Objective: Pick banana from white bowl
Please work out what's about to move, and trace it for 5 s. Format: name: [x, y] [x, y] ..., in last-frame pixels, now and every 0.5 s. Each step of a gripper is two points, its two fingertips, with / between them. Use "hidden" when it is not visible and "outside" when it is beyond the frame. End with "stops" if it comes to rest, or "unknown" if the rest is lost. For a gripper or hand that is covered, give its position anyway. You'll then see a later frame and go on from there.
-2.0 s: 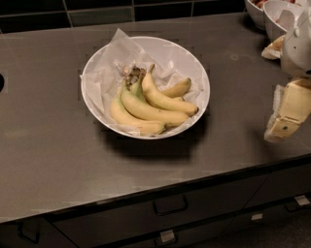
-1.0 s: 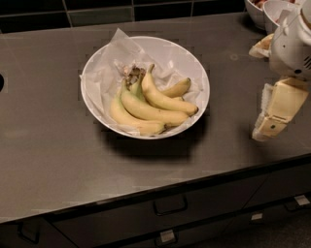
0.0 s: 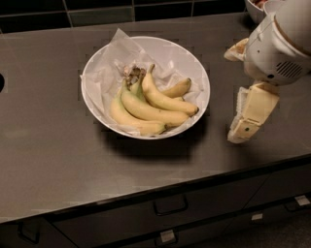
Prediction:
robot gripper: [233, 140]/[226, 56] [200, 136]/[197, 56] [182, 133]/[183, 54] [168, 128]/[170, 60] [155, 124]/[157, 66] [149, 119]/[153, 67] [148, 114]/[152, 73] [142, 117]/[149, 81] [139, 118]/[148, 88] [139, 119]/[148, 94] [139, 120]/[148, 96]

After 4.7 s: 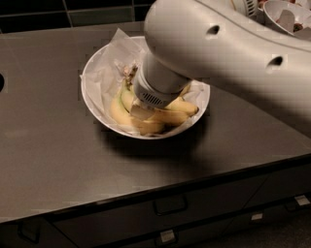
robot gripper: [139, 119]/[148, 95] [139, 120]/[147, 97] [138, 121]/[147, 98] [138, 121]/[146, 100] [138, 120]/[146, 101] [138, 120]/[145, 102] [138, 118]/[145, 101] [137, 114]/[144, 99] [138, 99]/[141, 95] stops

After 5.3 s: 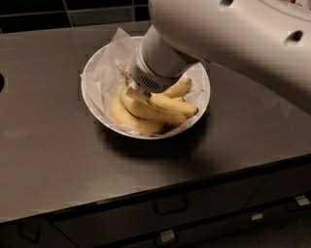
robot gripper: [137, 99]/[141, 92] [127, 112]/[143, 83] [129, 111]/[142, 86] [129, 110]/[140, 88] [127, 109]/[139, 90] [126, 110]/[137, 92] [126, 111]/[137, 94] [126, 113]/[137, 96] stops

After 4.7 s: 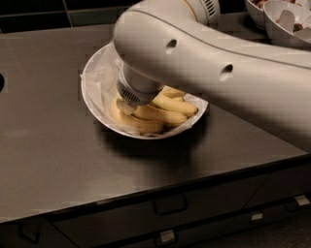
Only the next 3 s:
yellow banana: [149, 110] [148, 110] [144, 107] [136, 102] [134, 93] [140, 70] [166, 47]
robot gripper: [127, 113]/[137, 98] [126, 111]/[137, 97] [122, 106]/[133, 92] [117, 98]/[128, 85] [116, 88]/[128, 75] [130, 71]/[141, 59] [161, 49]/[172, 37]

